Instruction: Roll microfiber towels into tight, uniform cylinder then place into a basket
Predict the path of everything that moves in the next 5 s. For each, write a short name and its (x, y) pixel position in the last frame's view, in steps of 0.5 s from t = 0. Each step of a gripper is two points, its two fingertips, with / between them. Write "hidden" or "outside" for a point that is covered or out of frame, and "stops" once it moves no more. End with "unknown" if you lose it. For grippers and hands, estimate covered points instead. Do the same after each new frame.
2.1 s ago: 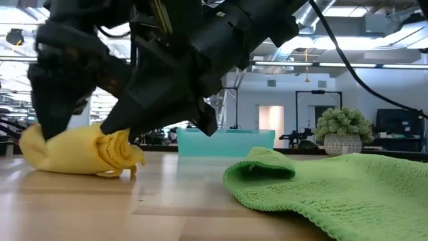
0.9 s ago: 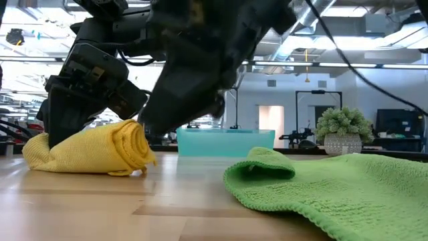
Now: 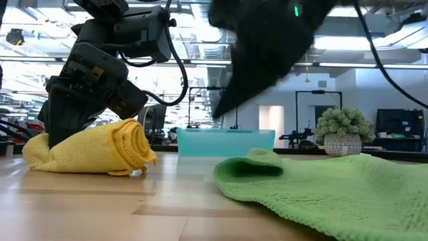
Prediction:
yellow microfiber towel: (90, 149) (90, 149) (90, 150) (90, 150) (90, 149) (89, 154) (88, 158) (96, 159) (105, 159) (127, 152) (148, 144)
robot's left gripper: (48, 169)/(48, 168) (47, 168)/(48, 168) (47, 168)/(48, 168) (47, 169)/(47, 168) (47, 168)/(47, 168) (46, 169)/(46, 168) (47, 169)/(47, 168) (50, 170)/(50, 169) (54, 167)/(54, 167) (93, 140)/(92, 140) (114, 130)/(114, 130)
robot's right gripper: (212, 118)/(214, 118) (175, 57)/(179, 70) (151, 76)/(169, 107) (126, 104)/(151, 135) (110, 111)/(136, 147) (106, 141)/(134, 174) (125, 170)/(133, 176) (131, 173)/(134, 175) (141, 169)/(142, 170) (167, 147)/(168, 147) (188, 146)/(188, 146)

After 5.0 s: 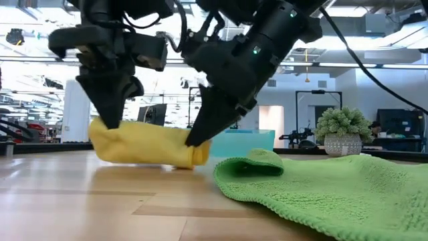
yellow microfiber towel: (150, 143) (177, 118) (200, 108) (213, 115) (218, 126) (213, 136) (213, 140) (216, 143) (221, 146) (223, 146) (225, 147)
robot's left gripper: (115, 130)/(115, 130) (152, 112)/(152, 112) (182, 94)/(182, 94) (197, 108)/(197, 108) (201, 117)/(201, 117) (193, 125)/(193, 125) (192, 130)/(192, 130) (193, 138)/(193, 138) (190, 139)/(190, 140) (192, 137)/(192, 138) (199, 127)/(199, 128)
robot's right gripper: (188, 145)/(189, 145) (206, 101)/(207, 101) (218, 104)/(219, 103) (230, 104)/(230, 103) (233, 118)/(233, 118) (235, 129)/(235, 128) (236, 138)/(236, 138) (240, 141)/(240, 141) (243, 144)/(243, 142) (242, 144)/(241, 140) (245, 141)/(244, 138)

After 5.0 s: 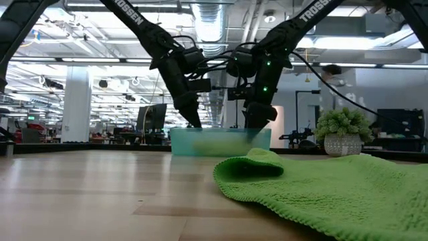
green microfiber towel: (336, 189) (336, 189) (336, 189) (336, 189) (336, 189) (336, 189) (336, 189) (336, 189) (335, 189) (332, 189) (310, 184)
robot's left gripper: (199, 128)/(199, 128) (197, 116)/(196, 114) (194, 104)/(190, 97) (188, 107)/(178, 99) (167, 128)/(156, 127) (162, 132)/(151, 132) (159, 134)/(150, 134) (192, 113)/(187, 113) (176, 118)/(166, 119) (139, 124)/(124, 126) (136, 122)/(121, 125)
robot's right gripper: (245, 142)/(244, 139) (255, 115)/(254, 114) (278, 105)/(279, 109) (280, 99)/(280, 110) (261, 149)/(269, 149) (251, 144)/(261, 141) (251, 141)/(262, 139) (254, 131)/(262, 128) (293, 109)/(300, 113) (300, 156)/(308, 155) (230, 159)/(241, 160)

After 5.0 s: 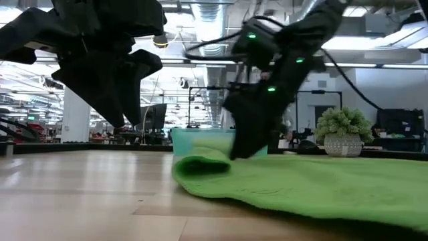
green microfiber towel: (310, 184) (294, 187) (294, 187) (294, 187) (294, 187) (285, 188) (269, 190) (253, 191) (238, 193) (223, 195) (217, 196)
robot's left gripper: (136, 122)/(121, 125) (154, 112)/(139, 115) (185, 111)/(172, 116) (171, 134)/(156, 135) (170, 142)/(158, 142) (166, 147)/(155, 146) (158, 159)/(141, 156) (74, 161)/(25, 152) (32, 174)/outside (54, 179)/outside (104, 81)/(57, 74)
robot's right gripper: (230, 159)/(241, 160) (198, 144)/(208, 144) (258, 144)/(256, 137) (277, 152)/(271, 143) (274, 151)/(269, 143) (273, 151)/(269, 142) (275, 151)/(270, 143) (272, 152)/(269, 144) (275, 168)/(277, 159) (264, 165)/(274, 159) (259, 161)/(269, 156)

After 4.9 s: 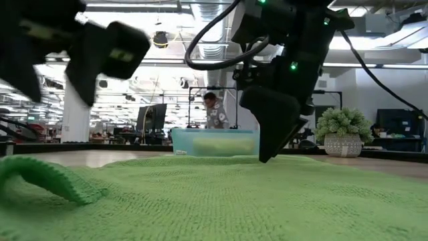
robot's left gripper: (89, 102)/(41, 98) (117, 102)/(78, 97) (170, 146)/(161, 148) (169, 154)/(164, 156) (172, 152)/(168, 151) (175, 150)/(169, 150) (176, 149)/(171, 150) (175, 145)/(175, 145) (184, 140)/(184, 140) (207, 117)/(207, 117) (194, 163)/(194, 163)
robot's right gripper: (260, 161)/(270, 156) (254, 159)/(264, 154) (257, 159)/(268, 154) (269, 161)/(280, 155) (264, 159)/(277, 154) (287, 150)/(294, 144) (293, 155)/(297, 152) (295, 158)/(298, 156) (294, 158)/(297, 156) (294, 158)/(297, 156) (302, 163)/(305, 161)

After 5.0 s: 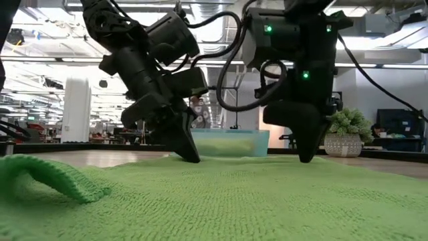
green microfiber towel: (219, 195) (249, 181) (255, 175) (255, 175) (255, 175) (255, 175) (255, 175) (255, 175) (255, 176) (252, 176) (250, 177)
robot's left gripper: (194, 163)/(194, 163) (193, 161)/(193, 161) (189, 155)/(189, 155) (173, 118)/(173, 118) (119, 70)/(119, 70) (117, 68)/(97, 65) (158, 105)/(130, 103) (143, 162)/(117, 162) (121, 168)/(100, 167) (98, 168)/(97, 168) (104, 166)/(104, 166)
robot's right gripper: (302, 163)/(305, 161) (283, 164)/(286, 162) (283, 161)/(286, 159) (281, 116)/(283, 116) (308, 94)/(307, 95) (327, 95)/(323, 97) (322, 93)/(319, 95) (323, 92)/(319, 94) (322, 91)/(319, 94) (358, 105)/(351, 107) outside

